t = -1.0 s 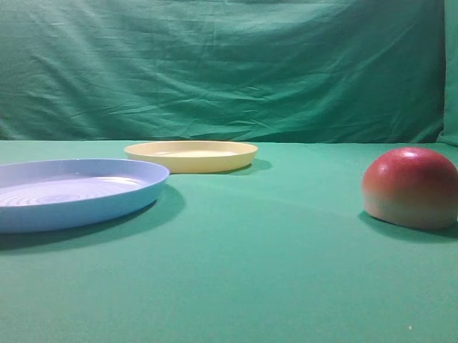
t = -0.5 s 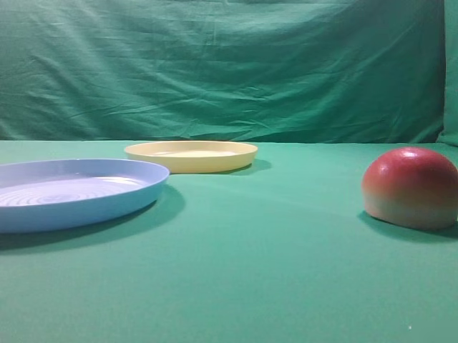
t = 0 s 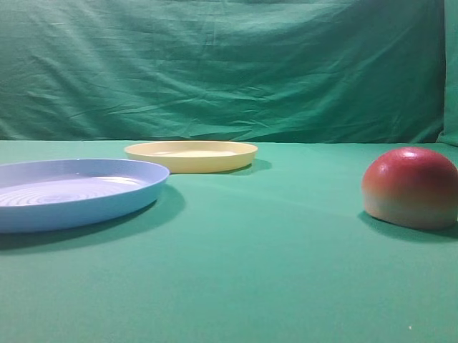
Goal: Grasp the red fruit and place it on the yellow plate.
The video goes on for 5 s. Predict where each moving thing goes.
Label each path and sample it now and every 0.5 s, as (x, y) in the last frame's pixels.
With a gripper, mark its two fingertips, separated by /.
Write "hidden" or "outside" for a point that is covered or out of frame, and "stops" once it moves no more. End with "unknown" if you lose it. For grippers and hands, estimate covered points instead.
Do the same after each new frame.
red fruit: (411, 188) (411, 188) (411, 188) (411, 188) (411, 188) (411, 188) (411, 188) (412, 188) (398, 166) (293, 70) (227, 113)
black robot gripper: outside outside outside outside outside outside (399, 186)/(457, 173) (380, 204)/(457, 190) (368, 187)/(434, 174) (271, 79)/(315, 67) (207, 121)/(244, 110)

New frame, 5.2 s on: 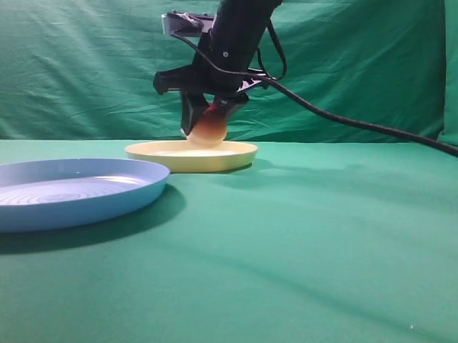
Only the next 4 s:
red fruit: (205, 126) (195, 140) stops
black robot gripper: (187, 134)/(221, 124) (179, 94)/(234, 87) outside outside outside outside outside outside outside

